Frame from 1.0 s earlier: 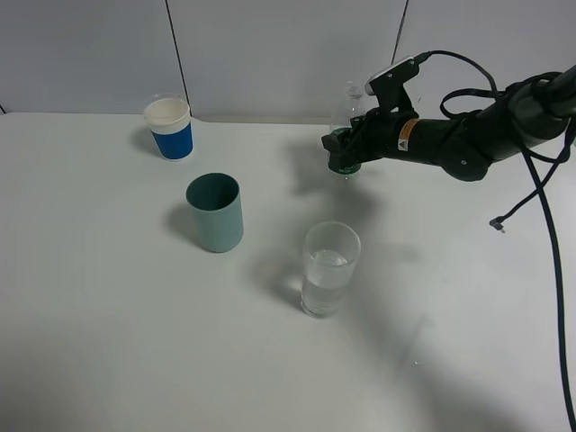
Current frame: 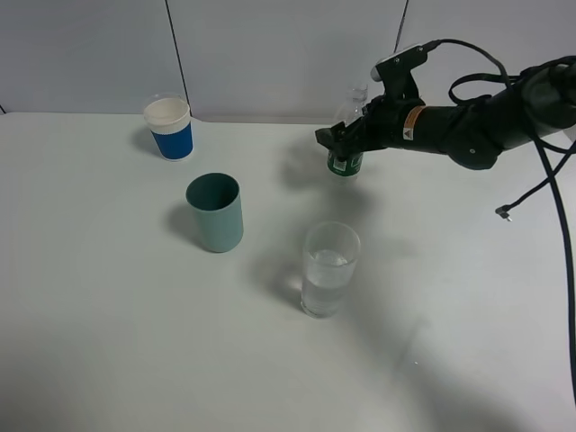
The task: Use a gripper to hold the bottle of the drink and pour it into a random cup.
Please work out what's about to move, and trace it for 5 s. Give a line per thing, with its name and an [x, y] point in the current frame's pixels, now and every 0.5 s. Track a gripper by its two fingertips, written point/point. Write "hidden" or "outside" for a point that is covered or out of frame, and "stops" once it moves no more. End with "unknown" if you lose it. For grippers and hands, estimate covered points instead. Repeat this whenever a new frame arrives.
black robot gripper: [340, 157]/[318, 135] [348, 113]/[325, 87] [400, 54]/[377, 25] [431, 25]/[407, 2] outside outside outside outside outside outside outside

